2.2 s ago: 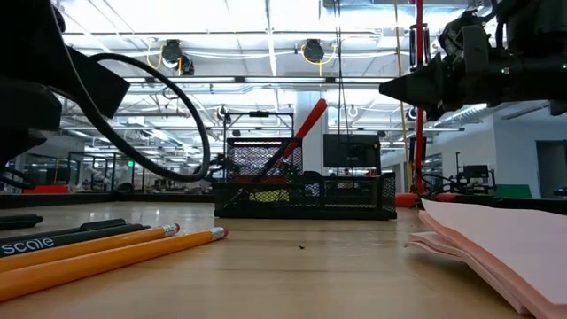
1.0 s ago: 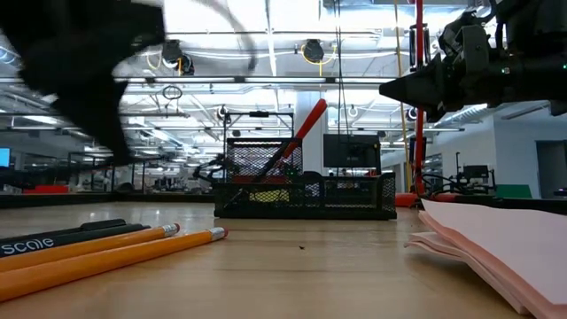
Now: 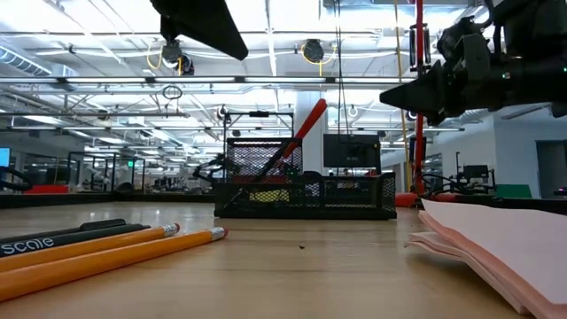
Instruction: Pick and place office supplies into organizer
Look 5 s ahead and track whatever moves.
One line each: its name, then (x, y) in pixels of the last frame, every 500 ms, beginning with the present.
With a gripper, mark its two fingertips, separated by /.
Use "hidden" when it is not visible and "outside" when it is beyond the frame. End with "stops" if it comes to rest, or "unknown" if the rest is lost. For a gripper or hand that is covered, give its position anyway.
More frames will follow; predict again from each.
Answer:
black capped pen: (49, 236) (49, 236) (49, 236) (49, 236) (49, 236) (45, 236) (23, 234) hidden hidden hidden hidden
robot's left gripper: (247, 55)/(247, 55) (239, 61)/(239, 61) (216, 84)/(216, 84) (149, 112)/(149, 112) (54, 153)/(52, 150) (65, 216)/(64, 216) (12, 253)/(12, 253) outside outside outside outside
robot's right gripper: (380, 99)/(380, 99) (393, 58)/(393, 58) (427, 37)/(427, 37) (407, 74)/(406, 74) (405, 69)/(404, 70) (401, 74)/(401, 74) stops

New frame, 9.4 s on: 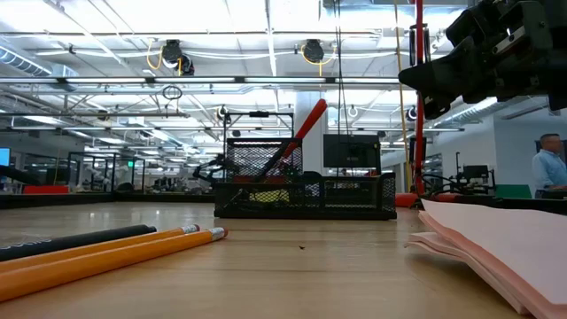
black capped pen: hidden hidden hidden hidden hidden hidden hidden (78, 129) (195, 73) (274, 75) (283, 113)
robot's left gripper: outside outside outside outside outside outside outside (86, 147)/(86, 147) (218, 58)/(220, 58) (296, 56)/(297, 55) (306, 124)/(306, 124)

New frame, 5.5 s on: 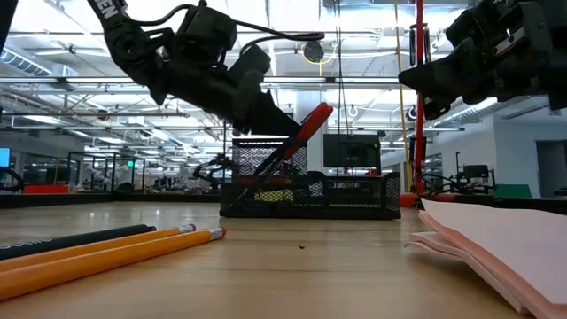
black capped pen: (278, 154) (269, 166) stops
black pen with white logo: (62, 244) (62, 244) (62, 244) (62, 244) (58, 243) (44, 237) (26, 230) (14, 225) (14, 225) (14, 225) (9, 224)
orange pencil with eraser: (96, 262) (96, 262) (96, 262) (96, 262) (86, 256) (70, 246) (53, 236) (43, 229) stops
orange pencil with eraser: (83, 252) (83, 252) (82, 252) (81, 252) (77, 249) (64, 242) (46, 233) (35, 228) stops
robot's left gripper: (303, 133)/(304, 132) (303, 108)/(305, 103) (246, 62)/(243, 54) (175, 162)/(175, 162) outside outside outside outside outside outside outside

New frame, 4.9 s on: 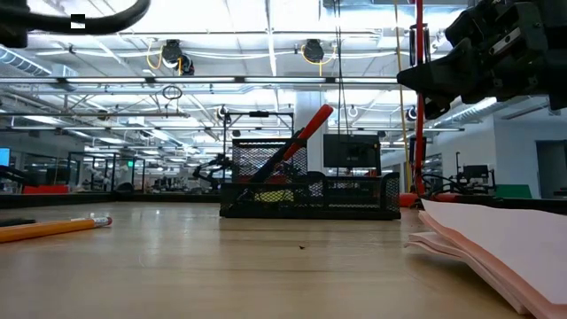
orange pencil with eraser: (43, 229) (43, 229) (43, 229) (43, 229) (99, 244) (115, 253) (131, 263) (136, 265) stops
orange pencil with eraser: (35, 228) (35, 228) (35, 228) (35, 228) (55, 237) (57, 239) stops

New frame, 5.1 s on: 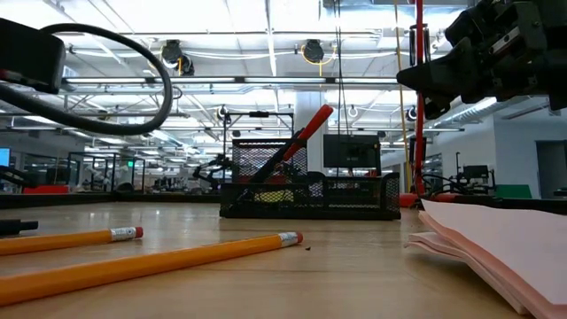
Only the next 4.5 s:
black pen with white logo: (10, 227) (66, 164) (123, 100) (184, 45) (251, 39) (278, 92) (281, 128) (276, 150) (269, 163) (269, 164)
robot's left gripper: outside outside (151, 141)/(151, 142) (199, 41)/(200, 41) (262, 29)/(262, 27) (289, 80)/(289, 79) (293, 126)/(293, 125) (292, 133)/(292, 132) (292, 118)/(292, 113) (200, 136)/(199, 132)

